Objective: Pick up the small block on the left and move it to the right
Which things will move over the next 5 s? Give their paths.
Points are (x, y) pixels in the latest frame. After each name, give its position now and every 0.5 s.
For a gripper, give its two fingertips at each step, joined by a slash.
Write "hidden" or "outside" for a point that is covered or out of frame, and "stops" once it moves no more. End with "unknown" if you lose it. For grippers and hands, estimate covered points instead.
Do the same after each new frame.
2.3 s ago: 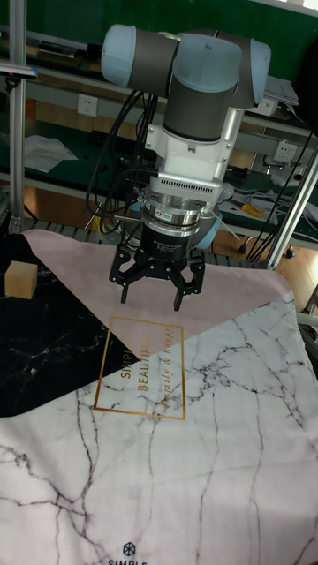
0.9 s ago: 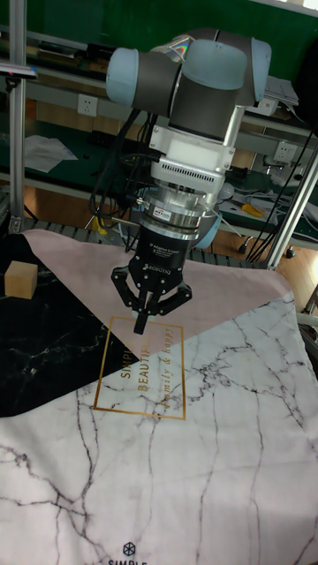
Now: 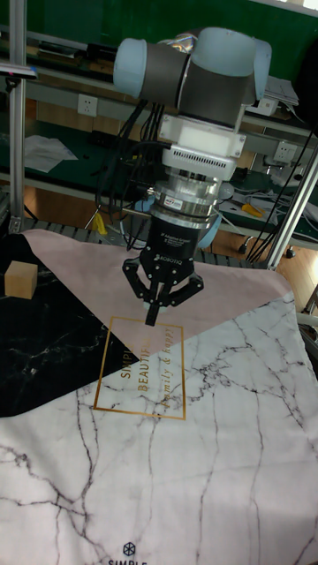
black two-finger gripper: (148, 324)/(152, 325) (139, 319)/(144, 320) (131, 315)/(135, 316) (143, 312)/(148, 313) (160, 311)/(165, 312) (167, 308)/(172, 309) (135, 303)/(140, 304) (113, 299)/(117, 300) (106, 297)/(110, 298) (99, 295)/(103, 296) (94, 294)/(98, 295)

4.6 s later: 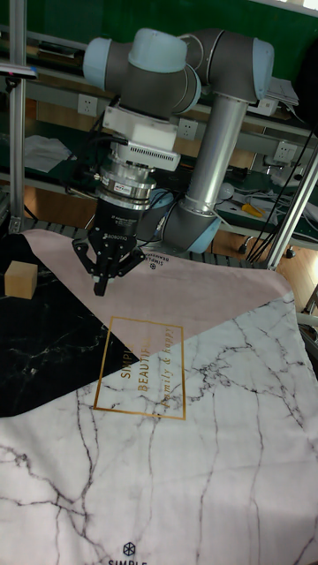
black two-finger gripper: (97, 294)/(102, 295) (92, 294)/(97, 295) (86, 294)/(90, 294) (79, 293)/(84, 294) (62, 288)/(67, 289) (55, 289)/(60, 289) (51, 291)/(55, 292) (44, 293)/(50, 293) (24, 291)/(40, 293) (5, 290)/(29, 292) (1, 287)/(31, 290)

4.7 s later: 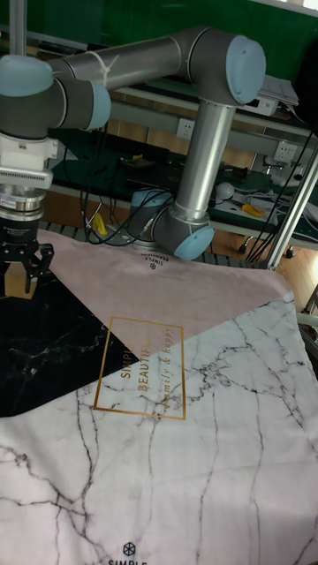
black two-finger gripper: (1, 289)/(27, 292) (0, 285)/(33, 289) (0, 280)/(37, 285) (0, 274)/(39, 279) (0, 271)/(40, 276) (0, 269)/(40, 274) (0, 267)/(40, 272) (0, 268)/(39, 273) (0, 270)/(39, 274) (1, 274)/(40, 278) (3, 277)/(39, 281)

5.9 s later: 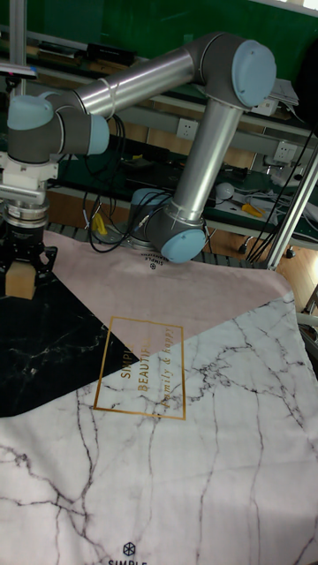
small wooden block: (21, 281) (23, 278) (35, 277) (56, 277) (76, 277) (76, 277) (72, 277) (70, 280) (69, 284) (122, 297) (188, 313)
black two-finger gripper: (5, 281)/(36, 285) (7, 280)/(38, 284) (20, 279)/(51, 283) (40, 278)/(71, 282) (61, 277)/(92, 282) (61, 277)/(93, 282) (56, 277)/(88, 282) (54, 280)/(86, 285) (53, 284)/(86, 290) (106, 297)/(138, 302) (173, 313)/(204, 317)

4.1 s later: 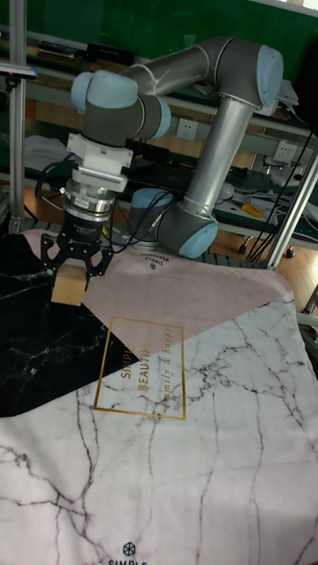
small wooden block: (69, 284) (135, 300) (201, 316) (253, 330) (252, 334) (251, 339) (252, 342) (251, 343) (249, 342) stops
black two-finger gripper: (53, 284)/(85, 290) (120, 300)/(151, 305) (186, 316)/(217, 320) (239, 330)/(269, 333) (238, 334)/(268, 337) (238, 338)/(267, 342) (238, 341)/(267, 344) (237, 342)/(268, 345) (234, 338)/(269, 344) (236, 334)/(267, 339) (241, 328)/(265, 333)

